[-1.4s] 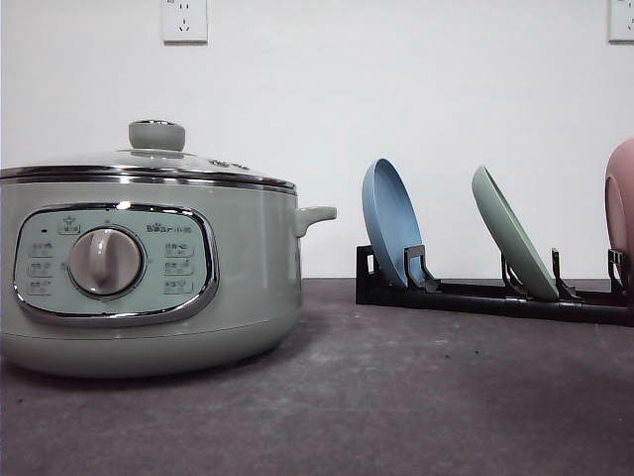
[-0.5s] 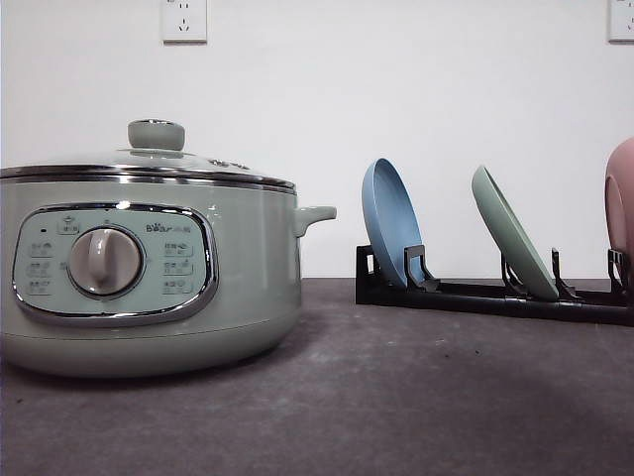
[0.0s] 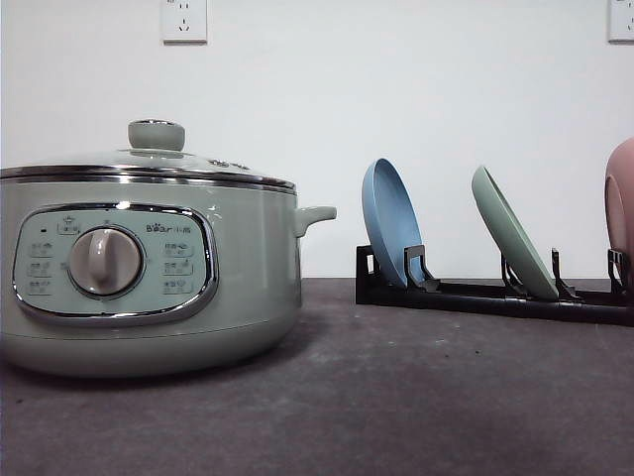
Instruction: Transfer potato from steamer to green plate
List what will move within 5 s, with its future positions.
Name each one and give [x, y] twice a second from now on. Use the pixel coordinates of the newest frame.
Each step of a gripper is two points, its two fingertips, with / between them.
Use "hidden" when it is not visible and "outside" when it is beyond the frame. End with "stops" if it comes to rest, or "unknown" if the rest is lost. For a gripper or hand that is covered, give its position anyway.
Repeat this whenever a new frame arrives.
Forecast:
green plate: [513, 234] [513, 234] [513, 234] [513, 234] [513, 234] [513, 234] [513, 234] [513, 234] [513, 234] [515, 178] [517, 123]
right gripper: outside outside outside outside outside [530, 0]/[574, 5] [478, 54]/[528, 82] [458, 156]/[508, 178] [469, 184]/[495, 187] [472, 123]/[492, 124] [475, 61]/[490, 60]

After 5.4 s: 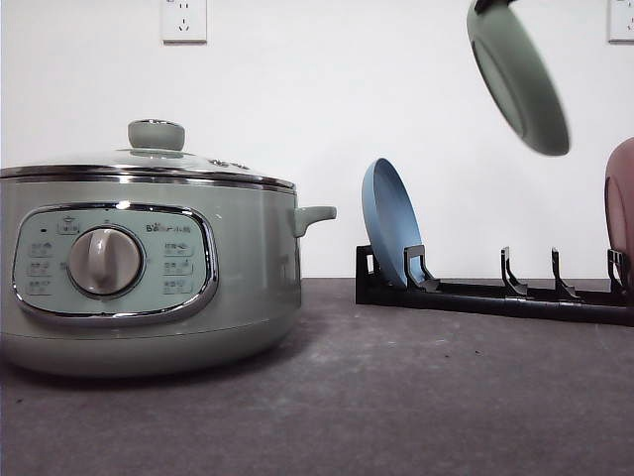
green plate: [518, 78] [523, 153] [529, 228] [525, 322] [522, 348] [519, 373] stops
right gripper: [477, 12]/[487, 9] [485, 108]/[494, 101] [492, 203]/[500, 193] [487, 326]/[495, 311] [453, 324]/[472, 300] [419, 322]/[449, 289] [343, 77]/[394, 98] [348, 6]/[391, 29] [352, 0]/[393, 21] stops

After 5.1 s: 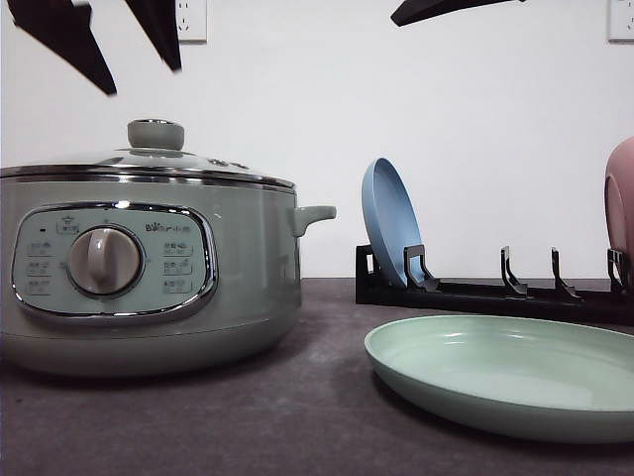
glass steamer lid: [151, 163] [151, 163] [151, 163] [151, 163] [150, 160] [145, 145] [73, 100] [15, 64] [9, 67] stops
left gripper: [112, 94]/[177, 70] [135, 141]/[196, 122] [135, 146]/[192, 136] [134, 149]/[185, 143] [136, 143]/[182, 138] [130, 121]/[178, 115] outside outside outside outside outside
right gripper: [353, 0]/[394, 22] [353, 0]/[394, 22] [355, 0]/[397, 24] [356, 0]/[397, 25] [356, 0]/[397, 25] [356, 0]/[397, 25] [356, 0]/[398, 25] [347, 0]/[389, 22] [283, 1]/[331, 14] [173, 34]/[233, 75] [128, 169]/[196, 186]

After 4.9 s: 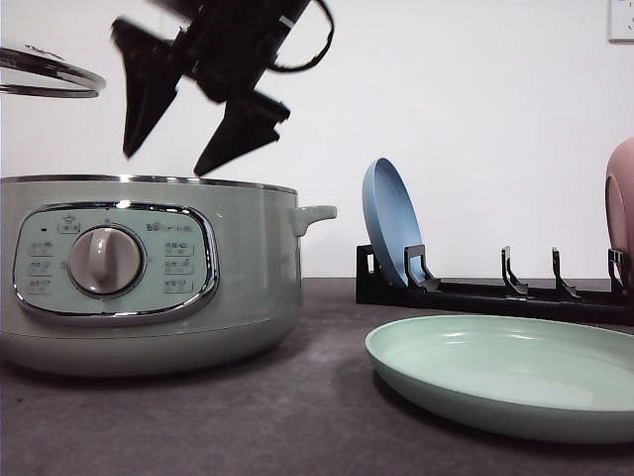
glass steamer lid: [8, 67] [8, 68] [7, 69] [7, 69] [7, 69] [8, 68] [13, 64] [22, 60] [30, 55] [50, 47] [77, 42]
brown potato: hidden hidden hidden hidden hidden [261, 56] [405, 45] [480, 172] [555, 299] [543, 344] [537, 344]
left gripper: outside outside outside outside outside outside outside outside [0, 26]/[30, 17] [8, 19]/[59, 11] outside
right gripper: [128, 157]/[197, 175] [129, 219]/[193, 230] [133, 248]/[187, 258] [137, 270]/[181, 278] [158, 182]/[207, 188] [228, 61]/[281, 64] [371, 48]/[426, 49] [439, 177]/[503, 176] [507, 305]/[580, 303] [494, 349]/[572, 347] [466, 270]/[551, 286]

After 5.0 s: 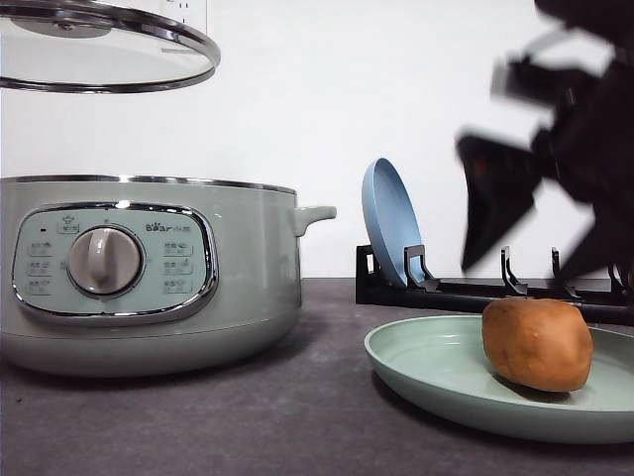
glass steamer lid: [77, 42] [118, 82] [139, 130] [148, 152] [151, 161] stops
left gripper: outside [89, 53]/[145, 49] [121, 105]/[172, 101] [134, 133]/[183, 128] [139, 146]/[186, 141] [138, 147]/[195, 140] [135, 96]/[194, 78] outside outside outside outside
right gripper: [466, 270]/[551, 286] [456, 87]/[530, 105] [461, 86]/[535, 103] [465, 88]/[539, 103] [467, 89]/[542, 104] [469, 93]/[544, 107] [462, 98]/[536, 119] [439, 88]/[508, 136] [474, 113]/[490, 124] [478, 115]/[487, 122] [478, 115]/[487, 122]

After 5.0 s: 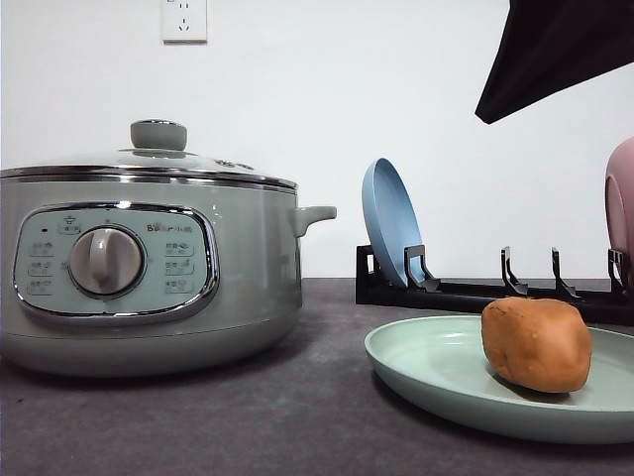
right gripper: [478, 115]/[487, 122] [478, 115]/[487, 122] [478, 115]/[487, 122] [478, 115]/[487, 122] [478, 115]/[487, 122] [478, 115]/[487, 122] [494, 101]/[503, 107] [510, 86]/[519, 93] [545, 37]/[553, 44] outside outside

